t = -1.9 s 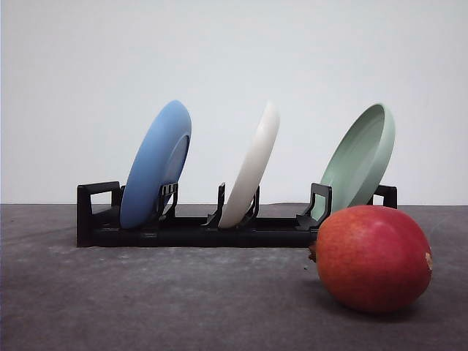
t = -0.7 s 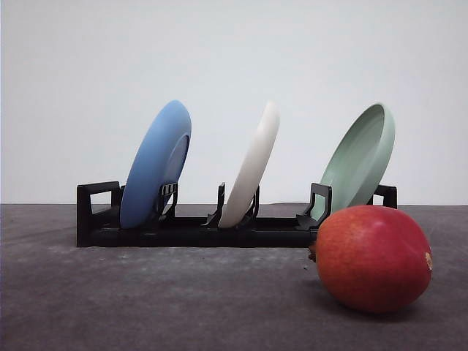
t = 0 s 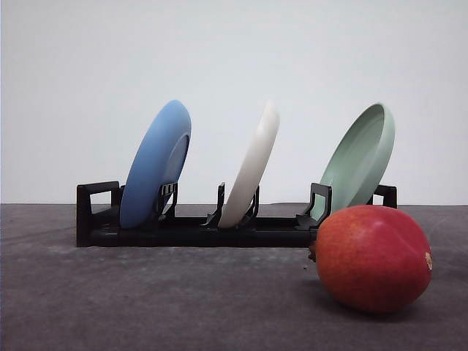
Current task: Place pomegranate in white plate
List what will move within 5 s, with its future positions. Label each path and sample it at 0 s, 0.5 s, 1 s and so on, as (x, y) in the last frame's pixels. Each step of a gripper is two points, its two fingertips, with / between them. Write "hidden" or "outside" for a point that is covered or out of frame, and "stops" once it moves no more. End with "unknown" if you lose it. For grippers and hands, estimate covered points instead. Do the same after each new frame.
white plate: (251, 165) (251, 165) (251, 165) (251, 165) (251, 165) (251, 165) (247, 137) (244, 98) (208, 81) (172, 122) (151, 236)
robot's left gripper: outside (91, 63)/(92, 63) (123, 38)/(138, 30) (220, 51)/(241, 44) (262, 128)/(288, 126) (281, 156)/(284, 157) (280, 122)/(280, 122) (274, 38)/(274, 38) outside (201, 67)/(201, 67) (166, 277)/(166, 277)
robot's right gripper: outside (399, 54)/(399, 54) (393, 14)/(419, 32) (395, 6)/(422, 26) (395, 6)/(422, 26) (395, 5)/(422, 26) (395, 5)/(422, 26) (395, 5)/(422, 26) (395, 5)/(422, 26) (397, 8)/(425, 28) (397, 8)/(425, 28)

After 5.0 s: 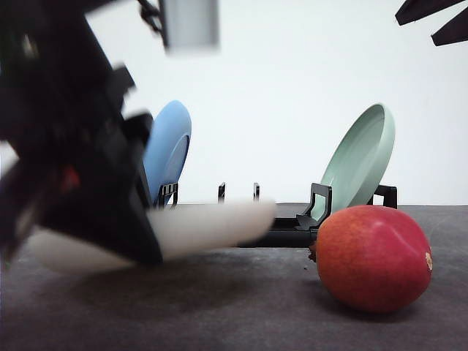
white plate: (151, 236) (153, 252) (154, 267) (156, 279) stops
red pomegranate: (373, 259) (373, 259) (373, 259) (373, 259) (373, 259) (373, 259) (366, 244) (317, 186) (226, 209) (173, 241) (171, 241)
robot's left gripper: (166, 277)/(166, 277) (163, 295)/outside (133, 185)/(152, 178) (15, 87)/(47, 75) outside stops
robot's right gripper: (397, 8)/(425, 28) (398, 9)/(426, 29) (400, 17)/(428, 37) (413, 47)/(444, 69) (394, 96)/(433, 125) (327, 191)/(391, 208) (338, 272)/(392, 279) (260, 160)/(306, 178) (152, 198)/(202, 212) (130, 249)/(183, 255) (126, 254)/(195, 259)

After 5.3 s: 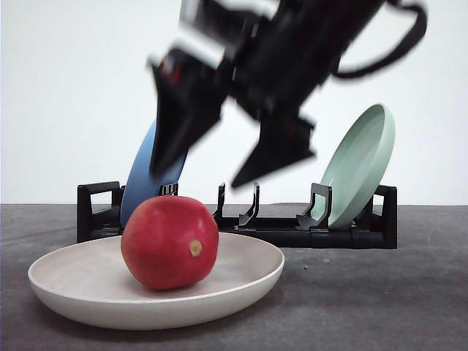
robot's right gripper: (146, 176)/(208, 191) (258, 108)/(307, 130) (375, 140)/(429, 160) (423, 162)/(426, 163) (420, 158)/(424, 159) (420, 158)/(424, 159) (420, 158)/(423, 159) (419, 157)/(423, 158) (426, 150)/(430, 151) outside outside

